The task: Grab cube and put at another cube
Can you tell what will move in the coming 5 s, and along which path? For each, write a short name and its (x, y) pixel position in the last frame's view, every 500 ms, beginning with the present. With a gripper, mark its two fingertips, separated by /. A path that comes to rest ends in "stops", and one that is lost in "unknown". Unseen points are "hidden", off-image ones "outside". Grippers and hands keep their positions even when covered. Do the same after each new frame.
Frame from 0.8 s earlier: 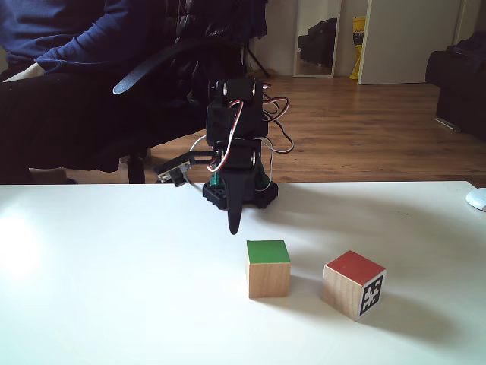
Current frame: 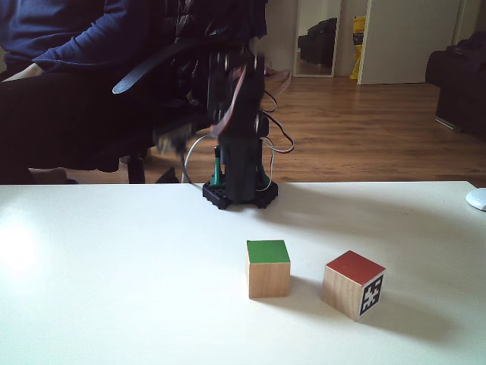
green-topped wooden cube: (268, 268) (268, 268) (268, 268) (268, 268) (268, 268) (268, 267) (267, 265) (290, 229) (333, 219) (350, 228) (354, 242)
black robot gripper: (238, 202)/(238, 196) (253, 211)/(252, 203) (269, 221)/(265, 210) (277, 240)/(272, 223) (274, 272)/(270, 246) (271, 289)/(268, 259) (267, 284)/(265, 259) (291, 243)/(285, 224) (337, 232)/(325, 214) (354, 243)/(340, 223) (360, 256)/(345, 233)

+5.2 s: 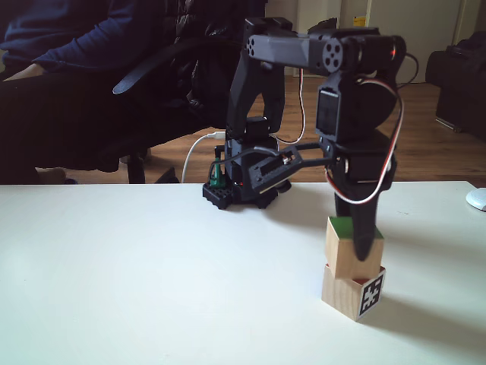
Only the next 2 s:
black robot gripper: (362, 261)/(345, 236) (381, 231)/(349, 204) (267, 116)/(262, 115) (242, 186)/(242, 183) (241, 232)/(241, 226)

